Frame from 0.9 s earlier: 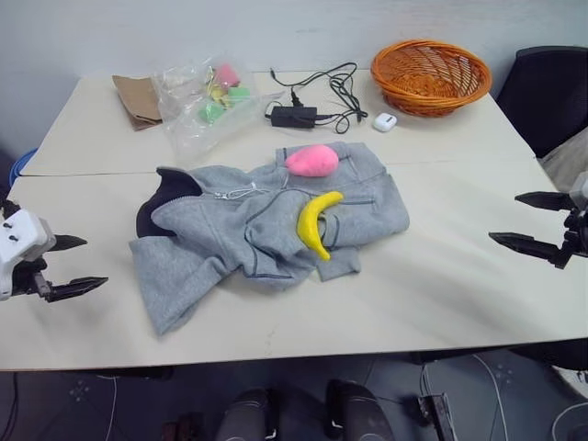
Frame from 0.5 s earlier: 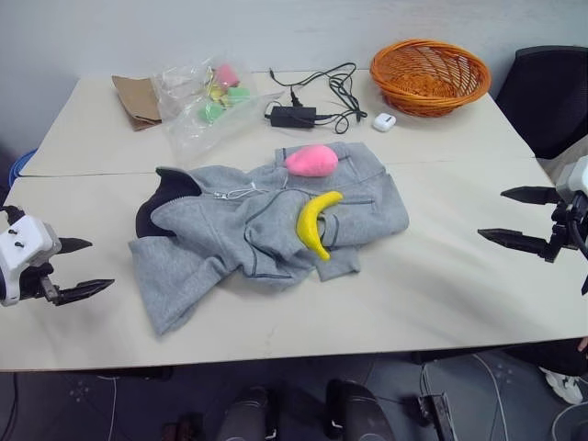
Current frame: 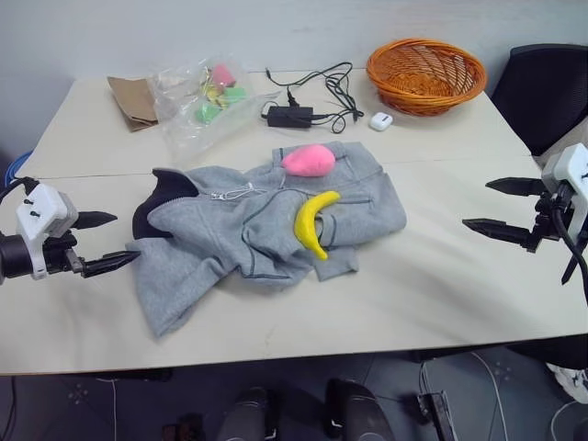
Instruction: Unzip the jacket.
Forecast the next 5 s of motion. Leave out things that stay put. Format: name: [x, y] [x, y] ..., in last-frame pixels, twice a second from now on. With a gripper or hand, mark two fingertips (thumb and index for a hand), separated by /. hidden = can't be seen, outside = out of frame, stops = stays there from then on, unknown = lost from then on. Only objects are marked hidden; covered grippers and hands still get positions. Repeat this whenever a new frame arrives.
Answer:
gray zip-up jacket: [261, 225] [261, 225] [261, 225] [261, 225] [266, 225] [266, 225] [266, 225] [266, 225] [268, 233] [267, 268] [268, 278]
yellow banana: [311, 221] [311, 221] [311, 221] [295, 227] [378, 153] [442, 194] [507, 234] [520, 243] stops
pink plush zipper charm: [311, 161] [311, 161] [311, 161] [311, 161] [318, 160] [318, 160] [318, 160] [318, 160] [316, 170] [322, 216] [323, 227]
left gripper: [118, 217]/[141, 253] [227, 177]/[238, 220] [240, 199]/[250, 243] [239, 202]/[249, 247] [262, 198]/[269, 244] [245, 213]/[248, 260] [228, 228]/[227, 275] [238, 242]/[234, 273] [206, 270]/[202, 281] [175, 299]/[171, 304] [182, 300]/[171, 322]
right gripper: [484, 185]/[461, 221] [387, 151]/[379, 186] [307, 186]/[315, 212] [284, 206]/[300, 223] [379, 133]/[379, 156] [409, 160]/[406, 193] [439, 186]/[433, 231] [396, 203]/[396, 237] [401, 239]/[403, 252] [416, 310]/[420, 320] [412, 305]/[421, 331]

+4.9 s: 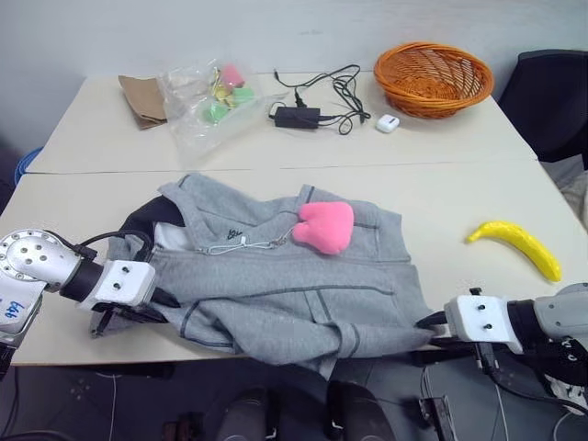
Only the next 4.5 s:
yellow banana: [520, 243] [520, 243] [520, 243] [520, 243] [519, 242] [516, 239] [512, 237] [512, 236] [507, 234] [521, 241]
pink plush zipper charm: [323, 227] [323, 227] [323, 227] [323, 225] [346, 220] [448, 208] [549, 195] [575, 183] [542, 159] [444, 202]
left gripper: [181, 306]/[171, 321] [188, 277]/[173, 330] [216, 237]/[209, 284] [223, 238]/[218, 272] [226, 238]/[222, 264] [222, 243]/[218, 268] [219, 247]/[213, 273] [218, 248]/[213, 273] [215, 246]/[216, 274] [189, 218]/[187, 251]
right gripper: [414, 324]/[425, 342] [403, 228]/[401, 287] [338, 215]/[338, 247] [338, 223]/[339, 240] [342, 227]/[344, 235] outside outside outside [546, 164]/[542, 195] [524, 203]/[505, 238]
human hand: outside outside outside outside [563, 347]/[568, 356] [559, 350]/[563, 360] [554, 353]/[559, 364] [559, 351]/[564, 363] [564, 347]/[569, 358] [564, 358]/[568, 369]

